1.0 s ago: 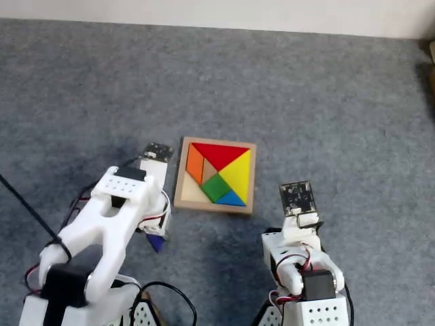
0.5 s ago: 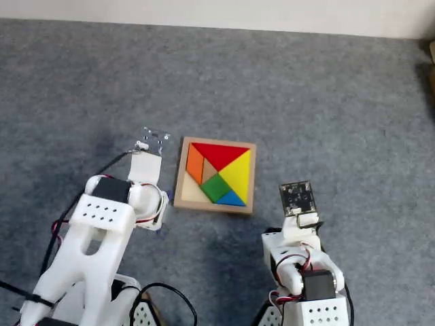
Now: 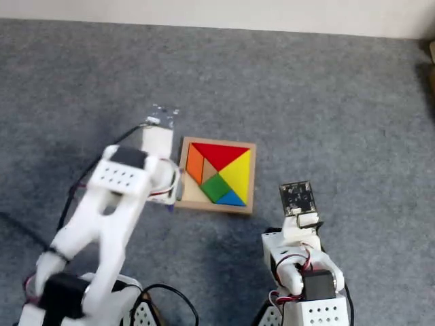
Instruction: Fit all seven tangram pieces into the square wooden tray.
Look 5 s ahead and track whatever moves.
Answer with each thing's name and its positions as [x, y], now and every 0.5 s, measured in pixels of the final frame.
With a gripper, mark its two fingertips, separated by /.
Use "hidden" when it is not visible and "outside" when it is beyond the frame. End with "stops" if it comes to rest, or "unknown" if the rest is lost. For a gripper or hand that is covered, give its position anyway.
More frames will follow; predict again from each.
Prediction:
purple triangle tangram piece: [168, 189] [189, 189] [193, 191] stops
left gripper: [162, 185]/[178, 185] [182, 188]/[198, 185] [182, 176]/[199, 173] [169, 163]/[181, 162] [161, 159]/[169, 160] [155, 158]/[160, 159] [151, 153]/[154, 154] [146, 144]/[149, 145] [129, 167]/[132, 169] [127, 181]/[130, 182] [130, 189]/[133, 190]

